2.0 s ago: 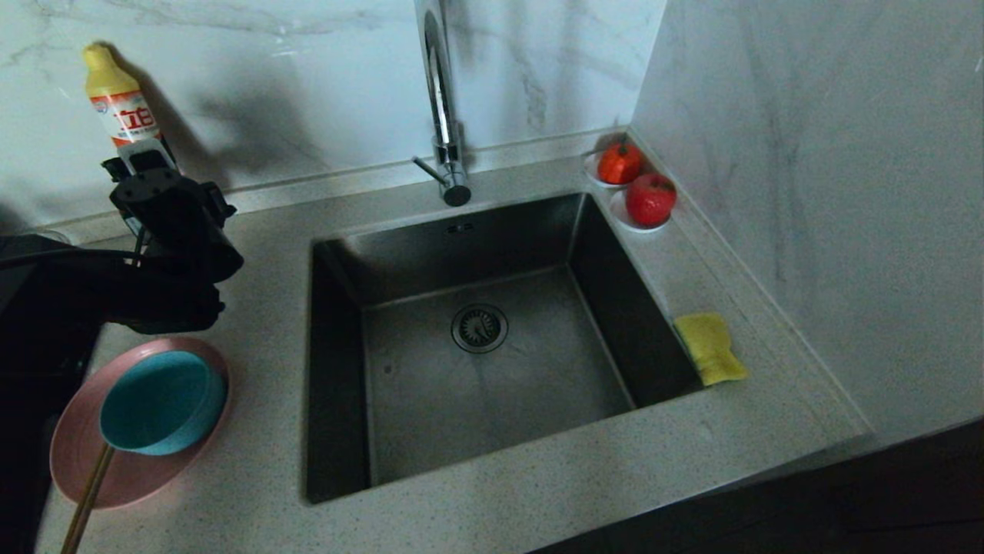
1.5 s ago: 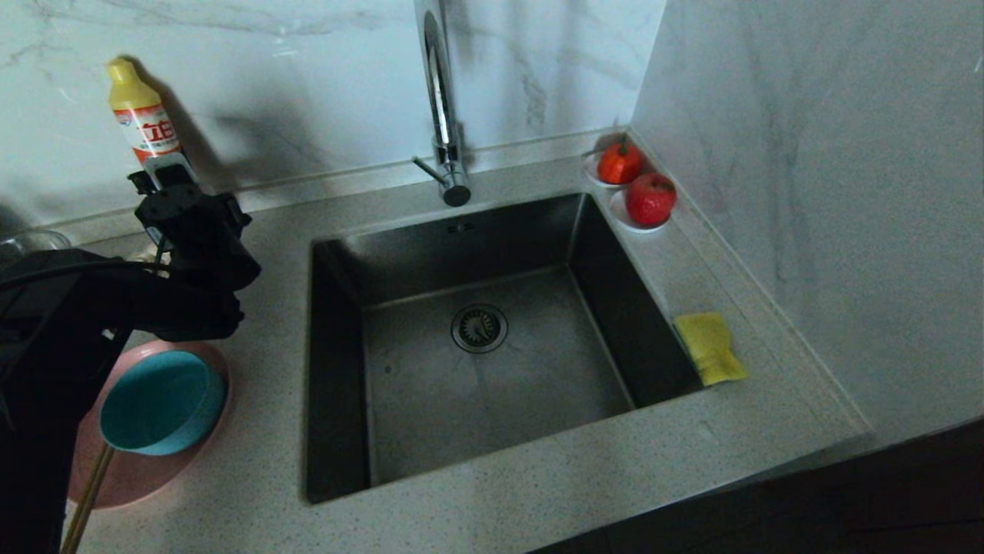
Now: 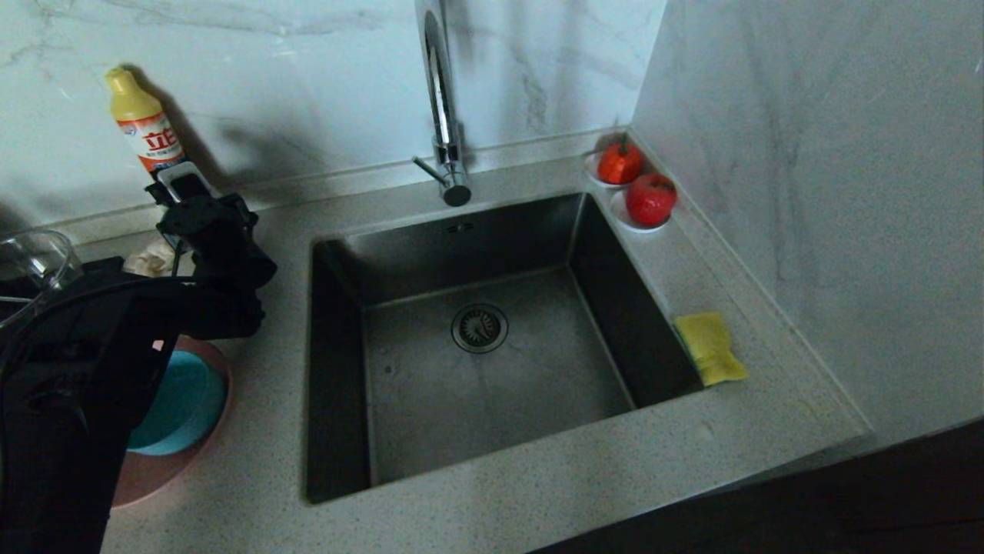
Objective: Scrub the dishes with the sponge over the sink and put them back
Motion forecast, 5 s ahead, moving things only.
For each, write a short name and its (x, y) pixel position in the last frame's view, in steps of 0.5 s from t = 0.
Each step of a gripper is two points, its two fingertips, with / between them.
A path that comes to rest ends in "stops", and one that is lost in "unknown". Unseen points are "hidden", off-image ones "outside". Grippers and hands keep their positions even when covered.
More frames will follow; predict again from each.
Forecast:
yellow dish soap bottle: (165, 155) (172, 162) (171, 161) (165, 156) (171, 161) (172, 165) (168, 171) stops
robot's left gripper: (171, 199)/(204, 187) (177, 206)/(209, 194) (176, 207)/(209, 195) (171, 200)/(204, 187) (176, 202)/(209, 190) (182, 208)/(214, 196) (169, 211)/(222, 191) (149, 201)/(213, 175) (87, 139)/(166, 107) outside outside

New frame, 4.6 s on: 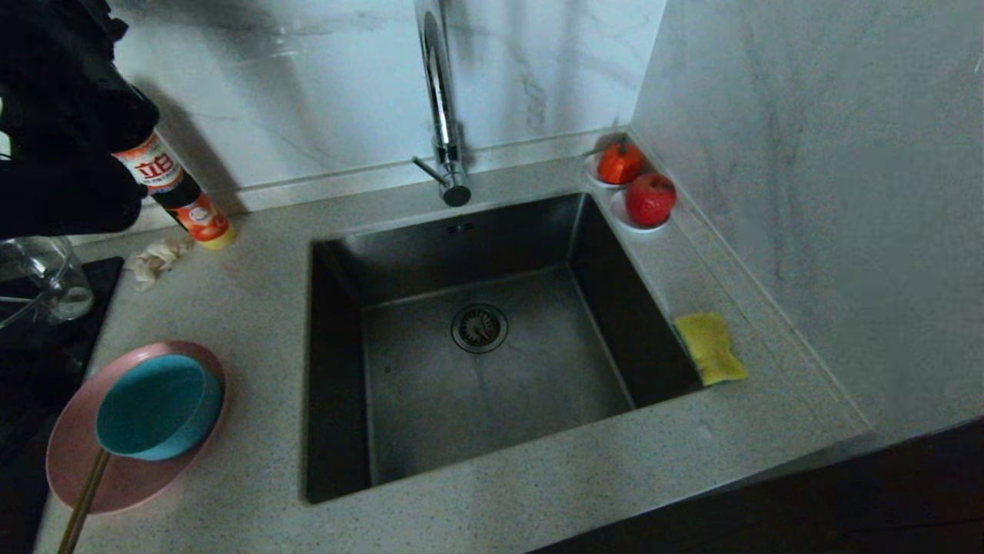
robot's left gripper: outside outside outside outside (238, 244)/(240, 244) (331, 201)/(332, 200) (357, 167)/(358, 166) (380, 159)/(380, 158) (391, 156)/(392, 155) (400, 158)/(401, 157) (409, 150)/(409, 149)

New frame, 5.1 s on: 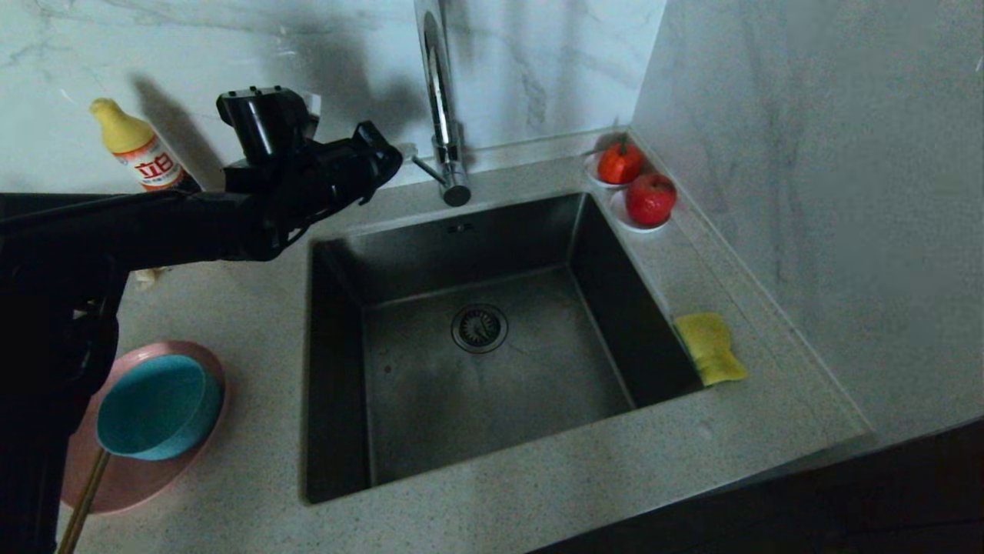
robot's left gripper: (411, 148)/(411, 148) (413, 144)/(413, 144) (415, 154)/(416, 153) (418, 159)/(419, 158) (422, 165)/(423, 165) (424, 177)/(425, 177) (412, 166)/(413, 166) (351, 100)/(351, 100) (147, 47)/(148, 46) outside outside

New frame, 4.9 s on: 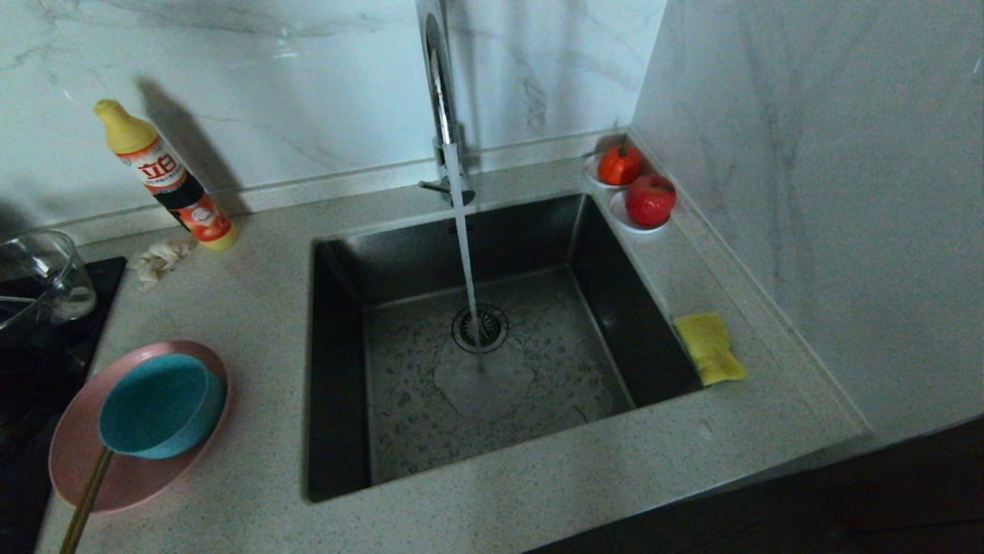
pair of wooden chopsticks: (91, 492) (91, 492) (91, 492) (91, 492) (91, 492) (91, 492) (91, 492) (91, 492) (91, 486) (93, 475) (94, 465)
pink plate: (137, 425) (137, 425) (137, 425) (137, 425) (137, 425) (137, 425) (137, 425) (137, 425) (137, 418) (137, 408) (137, 399)
blue bowl: (160, 406) (160, 406) (160, 406) (160, 406) (160, 406) (160, 406) (160, 406) (160, 406) (160, 399) (159, 388) (158, 377)
robot's left gripper: outside outside outside outside/(20, 533) outside/(72, 530) outside/(113, 530) outside/(119, 532) outside/(135, 517) (57, 549)/(147, 489) (67, 523)/(151, 465) (90, 510)/(132, 481)

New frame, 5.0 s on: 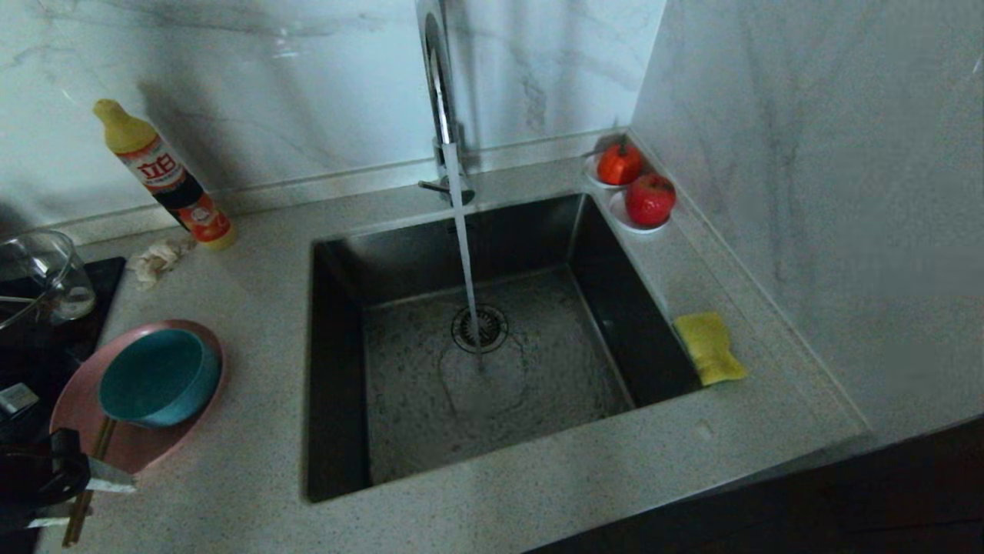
pair of wooden chopsticks: (94, 465) (66, 431) (38, 397) (34, 345) (125, 226) (216, 166) (305, 225) (395, 284) (435, 292) (449, 281) (459, 278)
robot's left gripper: (90, 510)/(132, 481) (107, 505)/(114, 501) (89, 483)/(95, 479) (47, 379)/(53, 375) (119, 255)/(122, 252) (301, 282)/(304, 282) (391, 356)/(394, 358) (415, 380)/(418, 381) (439, 359)/(443, 360) (454, 335)/(457, 336) (459, 338)/(462, 339)

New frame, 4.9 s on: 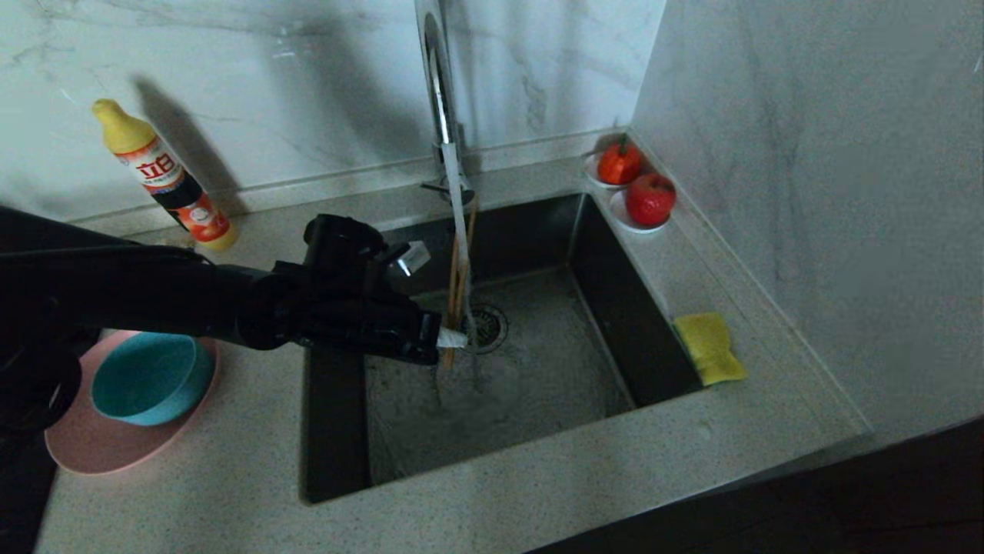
pair of wooden chopsticks: (458, 279) (465, 277) (460, 266) (422, 270) (370, 277) (298, 269) (226, 260) (144, 217) (50, 135) hidden hidden
robot's left gripper: (458, 337)/(462, 338) (465, 337)/(469, 338) (460, 320)/(463, 321) (453, 334)/(457, 334) (376, 342)/(381, 341) (290, 359)/(296, 358) (245, 352)/(252, 351) (225, 305)/(232, 302) (123, 208)/(132, 205) outside outside

